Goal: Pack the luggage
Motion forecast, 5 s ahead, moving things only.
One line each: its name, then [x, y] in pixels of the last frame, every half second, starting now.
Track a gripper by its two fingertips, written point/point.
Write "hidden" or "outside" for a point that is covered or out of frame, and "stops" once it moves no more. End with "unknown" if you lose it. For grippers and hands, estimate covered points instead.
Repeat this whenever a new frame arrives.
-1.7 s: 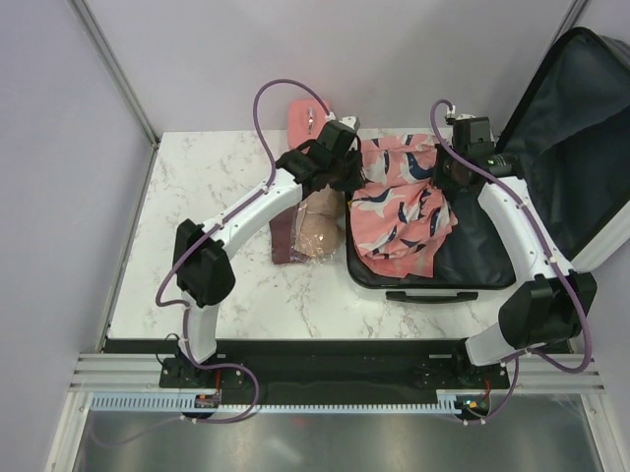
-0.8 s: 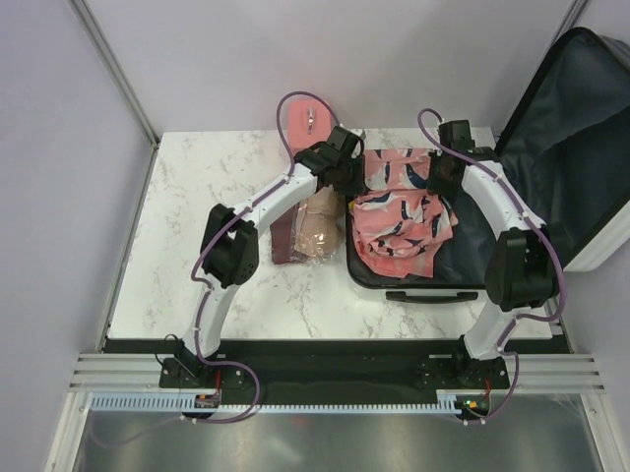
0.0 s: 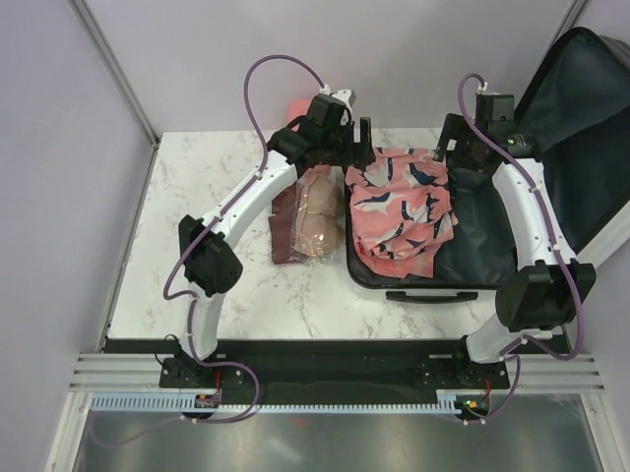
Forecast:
pink vanity case: [310, 138] [310, 138] [310, 138] [310, 138] [310, 138] [310, 138] [310, 138] [310, 138] [310, 138] [309, 137] [307, 122]
robot's left gripper: [345, 159]/[374, 159] [363, 172]/[389, 173] [364, 176]/[388, 177] [368, 160]/[394, 163] [346, 167]/[372, 168] [311, 127]/[338, 128] [300, 118]/[327, 120] [296, 118]/[321, 120] [311, 120]/[314, 121] [311, 118]/[311, 118] [306, 103]/[306, 103]
robot's right gripper: [439, 156]/[474, 165] [413, 169]/[439, 176] [408, 172]/[436, 180] [413, 163]/[442, 171] [411, 174]/[440, 183] [404, 163]/[431, 173] [391, 162]/[418, 171] [389, 159]/[416, 168] [385, 160]/[413, 170] stops

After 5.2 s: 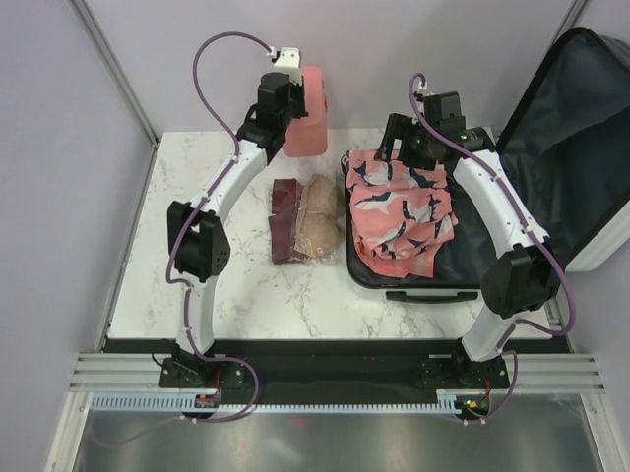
pink vanity case: [305, 112] [317, 157] [317, 177] [335, 175] [372, 168] [385, 180] [386, 192] [387, 190] [389, 188] [417, 170] [474, 159]
robot's left gripper: [302, 93]/[302, 93] [314, 137]/[314, 137] [308, 158]/[308, 158] [339, 149]/[339, 149] [371, 147]/[371, 147] [390, 156]/[390, 156] [387, 166]/[412, 173] [356, 165]/[384, 168] [289, 163]/[317, 160] [278, 163]/[305, 158] [271, 167]/[299, 161]
robot's right gripper: [378, 157]/[407, 163] [376, 165]/[405, 171] [377, 173]/[406, 178] [391, 166]/[423, 172] [410, 160]/[443, 169] [417, 160]/[450, 170] [414, 161]/[447, 171] [383, 156]/[414, 165] [385, 171]/[398, 174] [416, 149]/[417, 149] [497, 150]/[498, 150]

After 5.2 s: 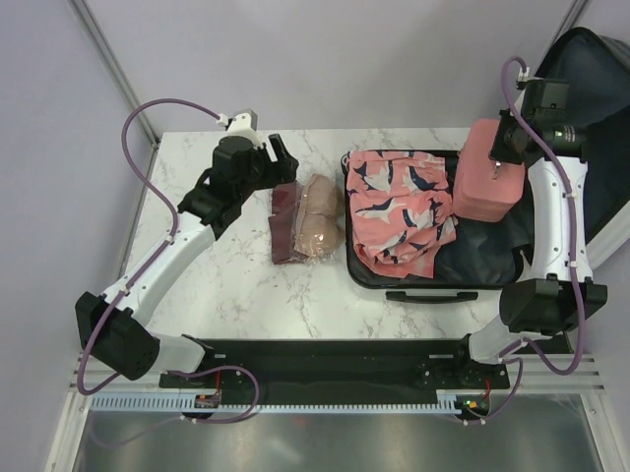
pink shark-print garment: [401, 211] [401, 211] [401, 211] [401, 211] [401, 211] [402, 206] [405, 200] stops
pink vanity case: [489, 170] [488, 174] [486, 181] [477, 184] [471, 184] [476, 179] [485, 171] [483, 172] [480, 172] stops
white suitcase with dark lining: [502, 187] [502, 187] [502, 187] [502, 187] [502, 187] [504, 183] [507, 177] [507, 177] [507, 177] [509, 171] [509, 170]
robot's left gripper: [268, 166]/[296, 161] [261, 166]/[289, 161] [266, 167]/[293, 162] [265, 167]/[292, 162] [264, 166]/[292, 162] [260, 168]/[287, 163] [253, 186]/[280, 181] [253, 187]/[280, 182] [256, 180]/[283, 174] stops
robot's right gripper: [496, 154]/[497, 154] [491, 163]/[493, 163] [496, 166]/[497, 166] [486, 168]/[488, 168] [473, 168]/[474, 168] [473, 164]/[474, 164] [500, 156]/[501, 156] [503, 155]/[504, 155] [496, 156]/[497, 156] [483, 151]/[484, 151] [483, 152]/[484, 152]

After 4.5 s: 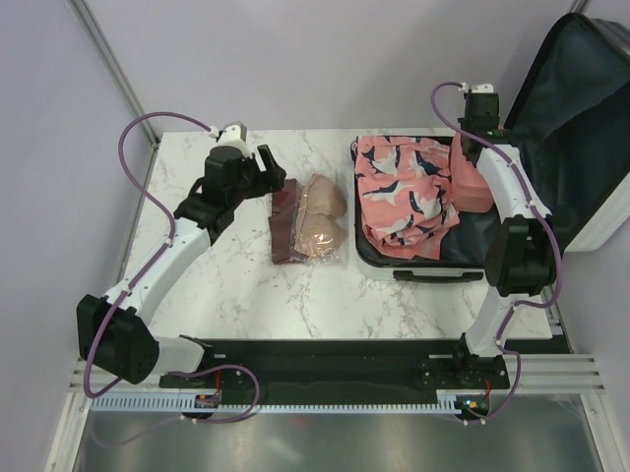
robot's right gripper: [483, 151]/[484, 151] [483, 152]/[484, 152] [489, 151]/[490, 151] [496, 154]/[497, 154] [493, 154]/[494, 154] [496, 144]/[497, 144] [491, 139]/[492, 138] [490, 148]/[491, 148] [483, 150]/[509, 149] [480, 157]/[514, 158] [491, 166]/[526, 173]

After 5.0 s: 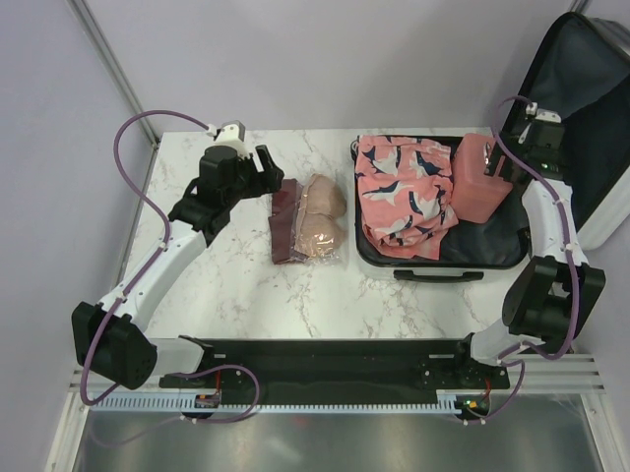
robot's left gripper: [254, 176]/[281, 172] [252, 176]/[279, 172] [250, 178]/[278, 174] [265, 197]/[290, 195] [287, 217]/[309, 215] [288, 222]/[309, 219] [302, 221]/[305, 221] [301, 212]/[304, 211] [297, 223]/[304, 222] stops
robot's right gripper: [494, 168]/[528, 176] [488, 162]/[516, 174] [484, 160]/[511, 171] [458, 150]/[488, 157] [450, 145]/[482, 150] [452, 145]/[484, 150] [452, 147]/[483, 152] [448, 148]/[480, 153] [442, 150]/[472, 155] stops

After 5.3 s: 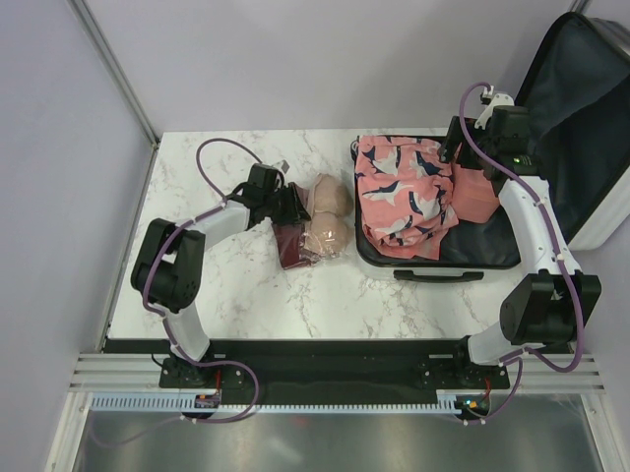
beige bra in clear bag: [328, 218] [328, 217] [325, 212] [326, 204] [335, 207] [333, 212] [333, 215] [338, 216] [352, 211] [369, 209] [396, 223]
robot's left gripper: [303, 220]/[310, 218] [309, 220]/[313, 219] [313, 197]/[313, 197] [323, 189]/[323, 189] [327, 188]/[327, 188] [328, 184]/[328, 184] [330, 186]/[330, 186] [330, 186]/[330, 186] [334, 195]/[334, 195] [359, 190]/[359, 190] [374, 189]/[380, 189]
robot's right gripper: [441, 151]/[472, 156] [441, 153]/[471, 157] [416, 153]/[442, 154] [384, 130]/[396, 131] [382, 128]/[382, 130] [366, 148]/[364, 151] [364, 155]/[360, 156] [356, 173]/[351, 173] [372, 170]/[372, 170] [401, 174]/[401, 174] [432, 200]/[432, 200]

